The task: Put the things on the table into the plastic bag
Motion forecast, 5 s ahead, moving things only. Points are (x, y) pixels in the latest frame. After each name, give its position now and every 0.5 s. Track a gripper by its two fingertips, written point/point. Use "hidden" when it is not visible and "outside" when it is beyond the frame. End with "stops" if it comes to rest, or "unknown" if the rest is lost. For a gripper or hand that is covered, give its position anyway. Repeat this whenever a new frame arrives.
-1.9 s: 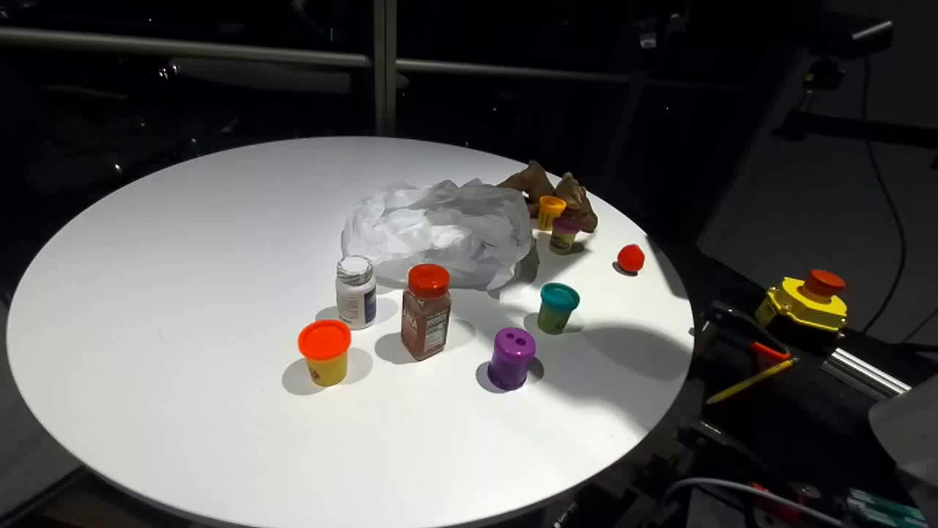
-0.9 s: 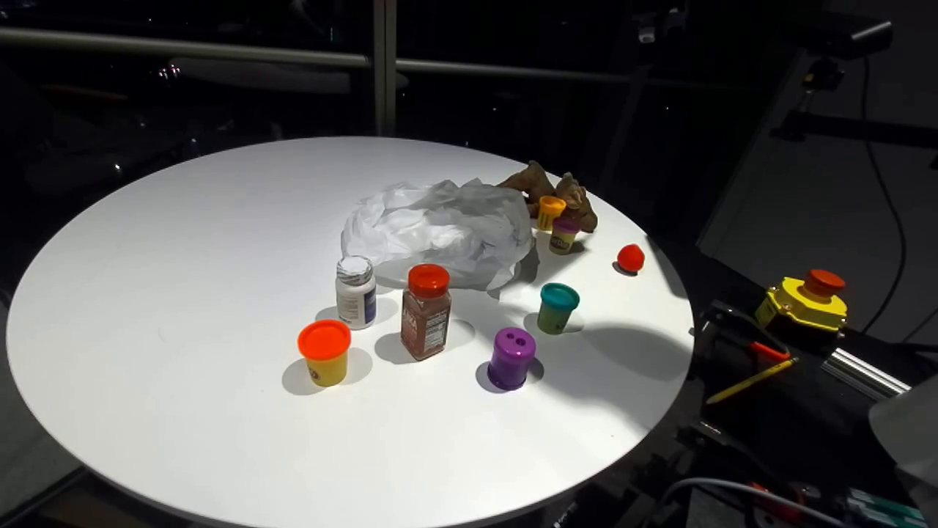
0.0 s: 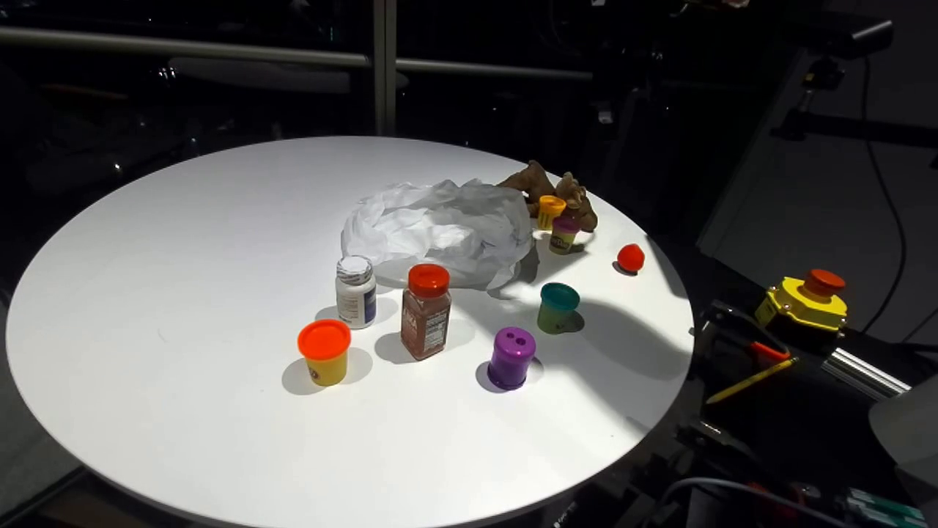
yellow tub with pink lid: (564, 235) (564, 235) (564, 235) (564, 235) (572, 230) (583, 175) (526, 150) (470, 193) (449, 211) (446, 217) (446, 219)
black robot gripper: (602, 138)/(636, 132) (587, 201)/(620, 190) (563, 227)/(601, 217) (552, 237)/(590, 230) (561, 235)/(583, 226) (570, 176)/(597, 170) (513, 147)/(543, 142) (455, 192)/(485, 186) (440, 202)/(473, 197) (456, 185)/(500, 177) (492, 185)/(540, 181)

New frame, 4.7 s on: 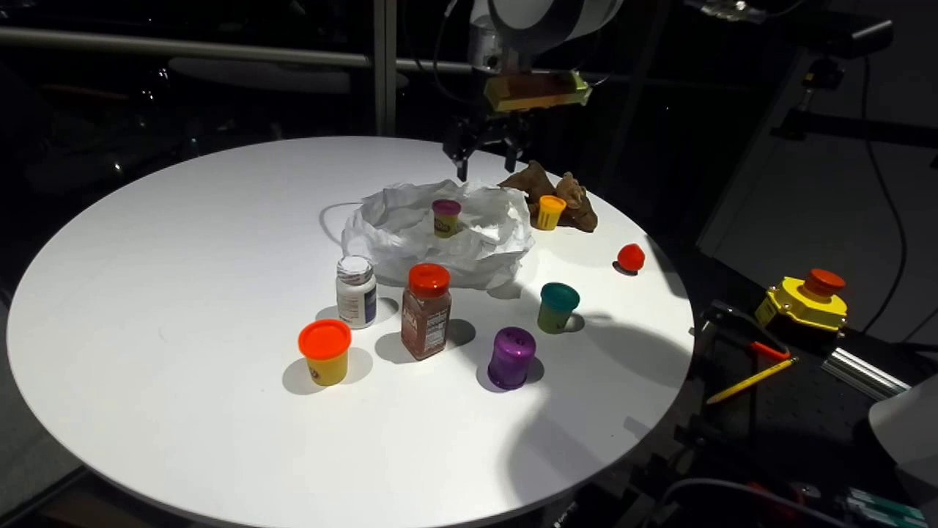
small orange cup: (550, 213) (550, 213) (550, 213) (550, 213) (550, 212) (554, 202) (545, 184) (498, 181) (483, 205) (481, 219) (481, 219)
black robot gripper: (462, 179)/(509, 170) (508, 188)/(556, 187) (554, 198)/(604, 204) (541, 207)/(586, 211) (534, 213)/(571, 214) (541, 201)/(569, 201) (532, 179)/(562, 181) (483, 177)/(515, 178) (468, 197)/(503, 197) (467, 199)/(510, 198) (531, 164)/(575, 164)

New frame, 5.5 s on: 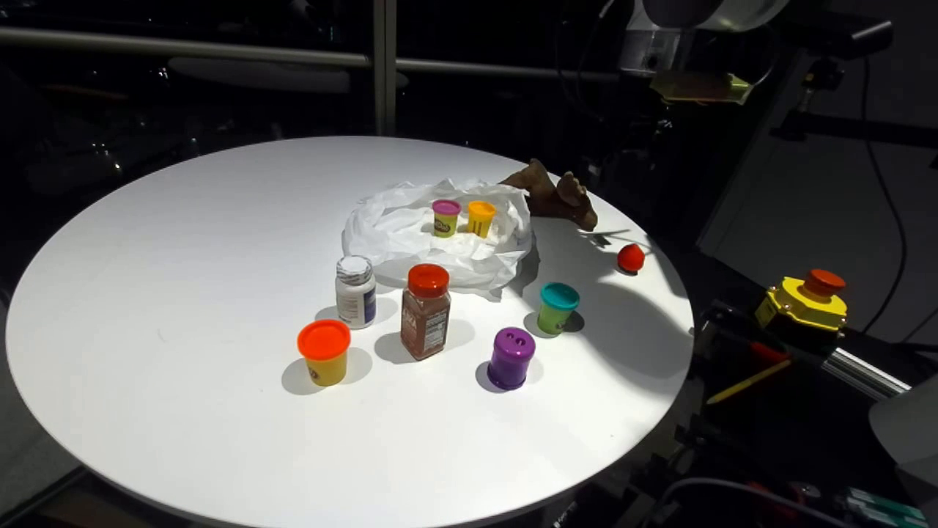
red toy strawberry: (630, 258) (630, 258) (630, 258) (632, 257) (617, 236) (586, 198) (537, 189) (479, 196) (421, 202) (400, 220) (399, 224)
black robot gripper: (604, 192)/(648, 189) (612, 231)/(655, 223) (612, 255)/(656, 246) (616, 262)/(651, 255) (604, 240)/(630, 234) (574, 200)/(601, 194) (525, 191)/(553, 186) (467, 198)/(496, 194) (408, 205)/(439, 202) (385, 204)/(425, 202) (418, 171)/(468, 168)

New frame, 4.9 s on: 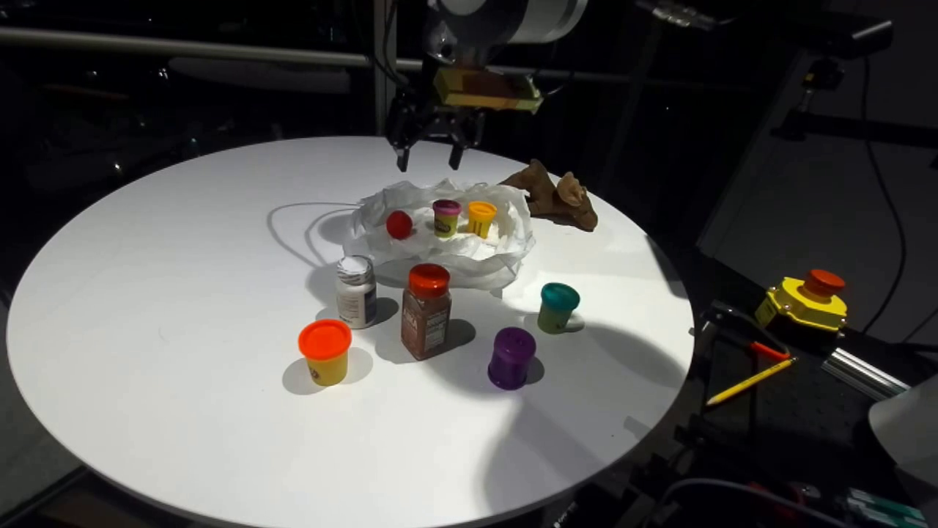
green tub with teal lid: (557, 308) (557, 308) (557, 308) (557, 308) (557, 308) (542, 268) (525, 221) (502, 197) (483, 228) (476, 241) (475, 241)
black robot gripper: (402, 170)/(453, 169) (517, 181)/(560, 170) (573, 263)/(602, 236) (569, 307)/(594, 272) (558, 318)/(573, 296) (540, 276)/(555, 259) (520, 226)/(537, 213) (495, 199)/(514, 189) (474, 230)/(498, 221) (456, 232)/(493, 222) (473, 231)/(514, 213)

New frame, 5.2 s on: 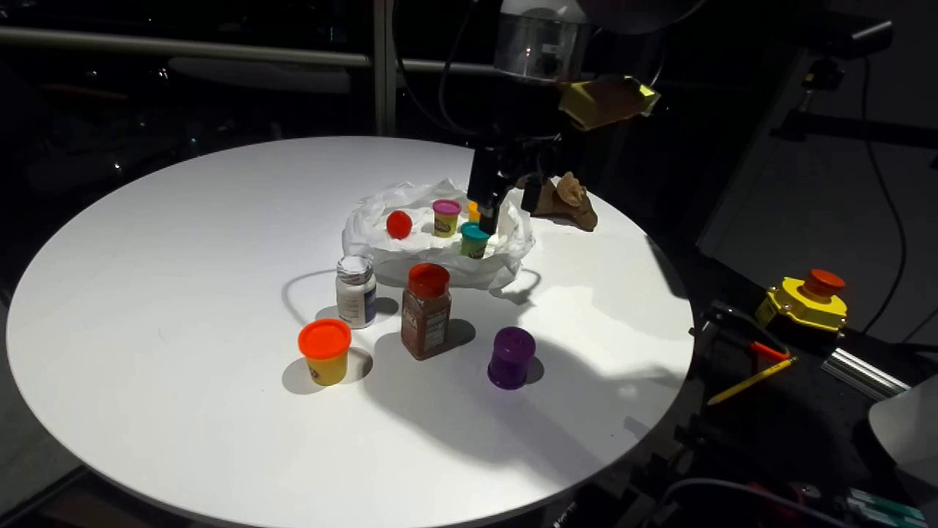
purple pencil sharpener: (511, 358) (511, 358) (511, 358) (511, 358) (513, 345) (515, 326) (501, 264) (482, 191) (453, 195) (443, 227) (441, 236)
black robot gripper: (487, 233)/(528, 211) (507, 293)/(544, 258) (519, 340)/(553, 297) (510, 363)/(541, 322) (507, 354)/(532, 321) (508, 333)/(528, 309) (492, 267)/(515, 252) (470, 190)/(499, 184) (440, 193)/(472, 190) (429, 224)/(460, 221) (417, 199)/(463, 197)

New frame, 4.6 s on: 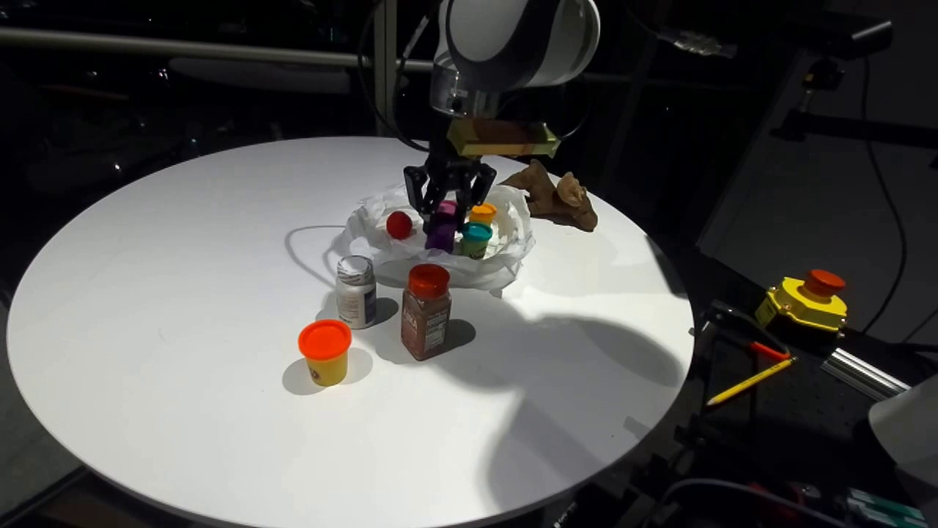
spice jar with red lid: (427, 312) (427, 312) (427, 312) (427, 312) (427, 312) (427, 312) (434, 264) (435, 200) (432, 159) (420, 178) (419, 170)
black robot gripper: (428, 230)/(459, 227) (415, 192)/(463, 189) (404, 167)/(468, 162) (408, 231)/(473, 213) (411, 269)/(468, 249) (413, 300)/(461, 281) (420, 252)/(456, 240) (422, 184)/(456, 176) (420, 142)/(451, 137) (406, 165)/(437, 161) (405, 155)/(435, 153)

